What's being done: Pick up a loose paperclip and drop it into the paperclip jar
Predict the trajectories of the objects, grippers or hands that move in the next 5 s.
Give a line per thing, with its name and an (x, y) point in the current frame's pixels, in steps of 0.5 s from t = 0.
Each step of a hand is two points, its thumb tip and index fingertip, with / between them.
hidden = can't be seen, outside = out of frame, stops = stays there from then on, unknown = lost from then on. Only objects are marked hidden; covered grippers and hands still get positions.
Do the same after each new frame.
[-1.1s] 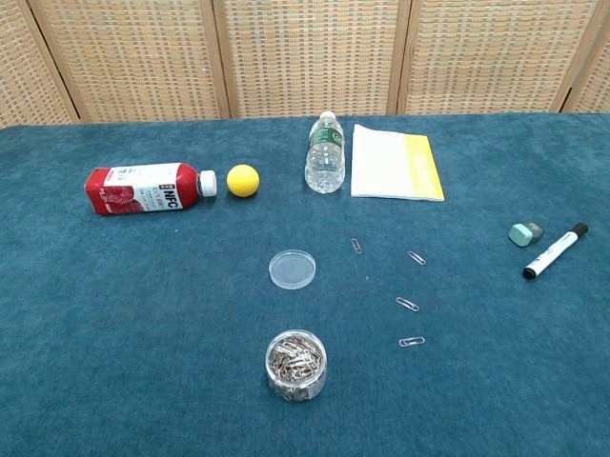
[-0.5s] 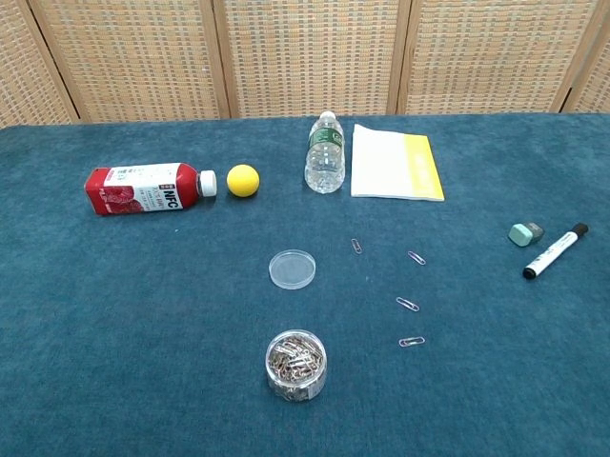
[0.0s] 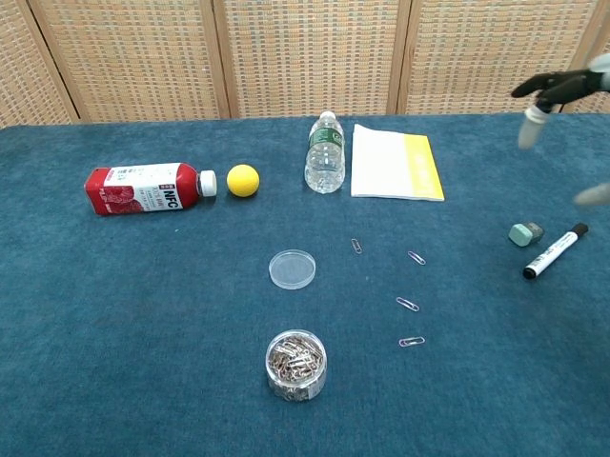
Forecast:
silver paperclip: (417, 257) (417, 257) (417, 257) (417, 257) (417, 257) (415, 256) (411, 256) (393, 247) (367, 217) (319, 238) (279, 309)
five-fingered robot hand: (577, 200)/(525, 146) (437, 205)/(422, 176) (418, 243)/(410, 222) (419, 264)/(414, 245) (420, 264)/(416, 246) (418, 265)/(415, 249) (414, 264)/(411, 251) (397, 250)/(397, 245) (373, 221)/(373, 215) (325, 240)/(322, 235) (285, 308)/(280, 304)

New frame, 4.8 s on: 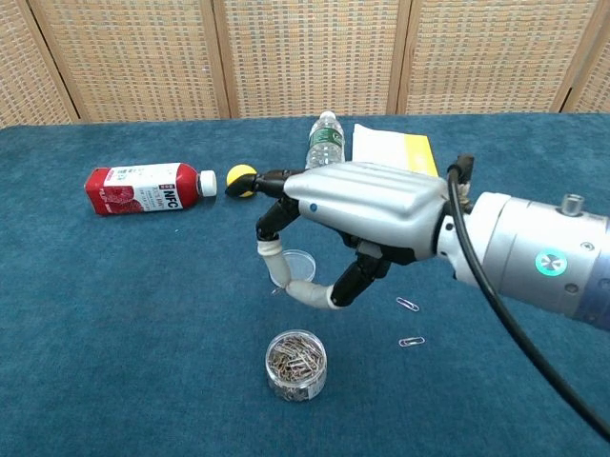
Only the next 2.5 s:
silver paperclip: (283, 288) (272, 342) (281, 348) (293, 357) (298, 361) (298, 361)
five-fingered robot hand: (289, 288)/(284, 284) (278, 340)/(274, 334) (284, 346)/(280, 340) (298, 355)/(288, 337) (354, 292)/(311, 226) (405, 226)/(332, 115)

